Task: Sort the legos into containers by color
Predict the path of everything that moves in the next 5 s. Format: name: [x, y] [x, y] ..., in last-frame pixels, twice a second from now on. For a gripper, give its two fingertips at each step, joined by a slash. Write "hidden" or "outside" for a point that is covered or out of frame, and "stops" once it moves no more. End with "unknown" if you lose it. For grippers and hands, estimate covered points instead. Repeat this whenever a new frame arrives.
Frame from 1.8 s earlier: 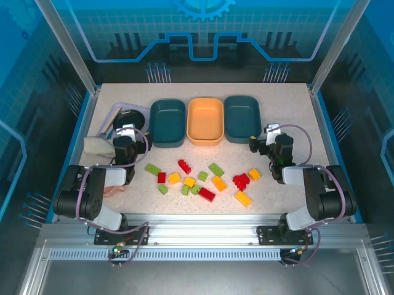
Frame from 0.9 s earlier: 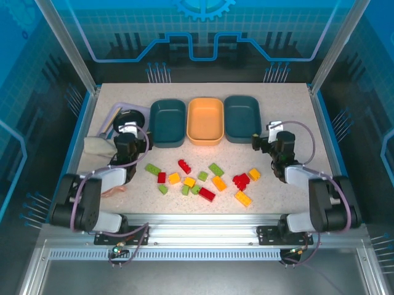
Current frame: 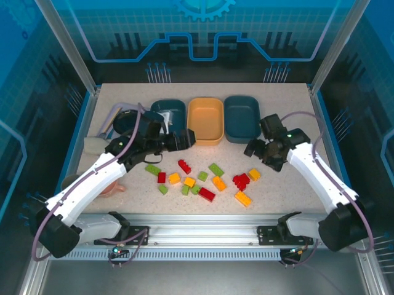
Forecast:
small yellow lego brick: [254, 175] [254, 175] [249, 157] [243, 139] [238, 122] [239, 125] stops
robot's left gripper: [173, 140]/[193, 137] [193, 153]/[213, 156] [196, 154]/[215, 157] [195, 151]/[214, 153] [190, 120]/[208, 114] [186, 125]/[205, 117] [163, 150]/[184, 141] [145, 178]/[165, 169] [142, 183]/[160, 174] [151, 179]/[166, 172] [157, 180]/[169, 176]
robot's right gripper: [250, 154]/[269, 164] [247, 169]/[261, 182] [249, 170]/[258, 180] [244, 156]/[252, 161] [234, 120]/[241, 123] [233, 120]/[245, 125] [226, 106]/[240, 109] [204, 160]/[218, 154] [194, 182]/[206, 173] [190, 182]/[202, 173] [188, 178]/[199, 169]

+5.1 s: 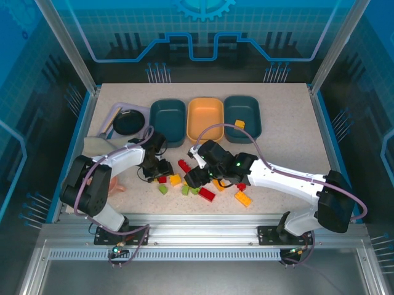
small red lego brick: [162, 178] [164, 158] [166, 139] [169, 127] [168, 126] [167, 126] [167, 126] [167, 126] [167, 126] hidden hidden
long green lego brick: hidden hidden [216, 170] [216, 170] [216, 170] [216, 170] [216, 170] [217, 170] hidden [206, 126] [205, 130]
robot's left gripper: [158, 180]/[169, 176] [162, 179]/[169, 177] [163, 144]/[170, 141] [166, 129]/[173, 127] [162, 129]/[175, 125] [158, 128]/[175, 116] [156, 155]/[171, 141] [156, 161]/[171, 148] [158, 159]/[173, 145] [163, 134]/[178, 121] [166, 138]/[181, 125]
robot's right gripper: [188, 178]/[199, 169] [189, 176]/[200, 167] [193, 161]/[206, 155] [195, 144]/[208, 141] [210, 162]/[223, 157] [212, 172]/[223, 166] [213, 175]/[223, 169] [214, 173]/[220, 169] [206, 147]/[212, 144] [202, 128]/[208, 127] [206, 128]/[218, 126]

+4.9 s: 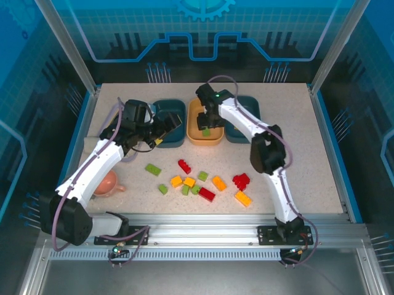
long yellow lego brick: [243, 199] [243, 199] [243, 199] [243, 200] [243, 202] [238, 185] [231, 160] [233, 150] [236, 140] [237, 133] [237, 133]
robot's left gripper: [165, 137]/[180, 124] [179, 166]/[196, 161] [179, 174]/[197, 171] [181, 175]/[198, 173] [182, 175]/[199, 173] [182, 176]/[199, 173] [187, 154]/[204, 150] [186, 133]/[203, 125] [187, 134]/[204, 126] [180, 142]/[197, 133] [175, 167]/[189, 155]
robot's right gripper: [203, 128]/[215, 126] [231, 171]/[255, 175] [236, 195]/[257, 207] [234, 193]/[252, 207] [236, 194]/[251, 206] [238, 196]/[250, 205] [228, 142]/[239, 151] [231, 117]/[242, 124] [234, 128]/[246, 133] [231, 123]/[247, 129] [200, 143]/[216, 140]

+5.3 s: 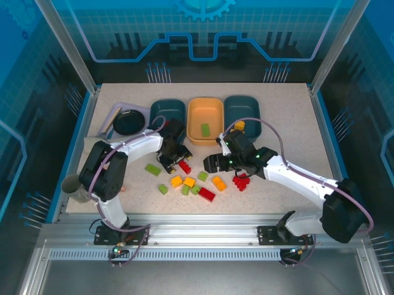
narrow red lego brick: [185, 167] [179, 157] [174, 146] [169, 136] [160, 131] [162, 132] stops
robot's left gripper: [175, 170]/[187, 160] [181, 166]/[188, 161] [182, 167]/[186, 164] [165, 136]/[169, 133] [157, 130]/[161, 128] [155, 133]/[163, 130] [155, 126]/[171, 118] [151, 158]/[168, 149] [148, 165]/[164, 156] [150, 167]/[166, 157] [158, 150]/[174, 139]
robot's right gripper: [206, 164]/[221, 161] [205, 161]/[220, 158] [206, 161]/[221, 159] [202, 156]/[216, 154] [189, 146]/[203, 146] [191, 149]/[207, 151] [194, 167]/[206, 169] [197, 177]/[208, 180] [198, 177]/[207, 180] [200, 173]/[206, 174] [197, 123]/[203, 124]

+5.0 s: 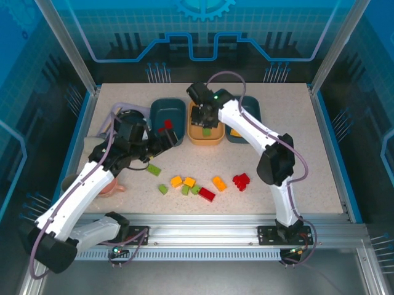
long red lego brick: [207, 194] [207, 194] [207, 194] [207, 194] [207, 194] [207, 194] [207, 194] [201, 182] [178, 138] [174, 132] [173, 132]
robot's left gripper: [158, 150]/[174, 140] [161, 146]/[177, 136] [161, 147]/[178, 136] [172, 161]/[188, 152] [189, 193]/[203, 180] [198, 204]/[209, 190] [204, 201]/[210, 193] [206, 186]/[211, 180] [171, 135]/[177, 130] [171, 131]/[177, 128] [170, 138]/[178, 135]
robot's right gripper: [197, 123]/[203, 125] [196, 125]/[201, 126] [193, 129]/[203, 131] [201, 125]/[215, 126] [216, 179]/[231, 174] [229, 177]/[246, 171] [231, 178]/[248, 172] [230, 177]/[247, 171] [213, 153]/[230, 150] [198, 139]/[214, 138] [197, 140]/[213, 140]

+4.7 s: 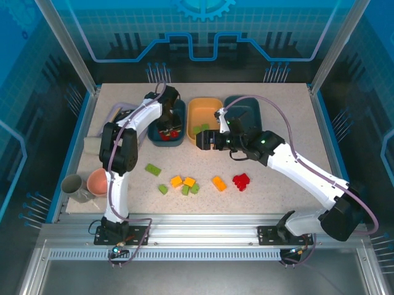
long orange-yellow lego brick: [219, 183] [219, 183] [219, 183] [219, 183] [219, 183] [220, 183] [234, 156] [249, 130] [252, 132] stops
robot's left gripper: [171, 134]/[177, 132] [169, 137]/[179, 134] [158, 122]/[172, 116] [147, 163]/[161, 155] [160, 177]/[174, 170] [163, 175]/[176, 169] [173, 161]/[187, 155] [188, 140]/[202, 133] [182, 142]/[197, 135] [154, 156]/[168, 146] [143, 176]/[154, 164]
robot's right gripper: [198, 139]/[214, 138] [197, 141]/[213, 140] [199, 143]/[215, 141] [199, 163]/[216, 156] [210, 185]/[225, 176] [215, 184]/[222, 180] [229, 141]/[236, 140] [246, 128]/[252, 128] [241, 124]/[254, 124] [203, 123]/[217, 119] [176, 171]/[186, 161]

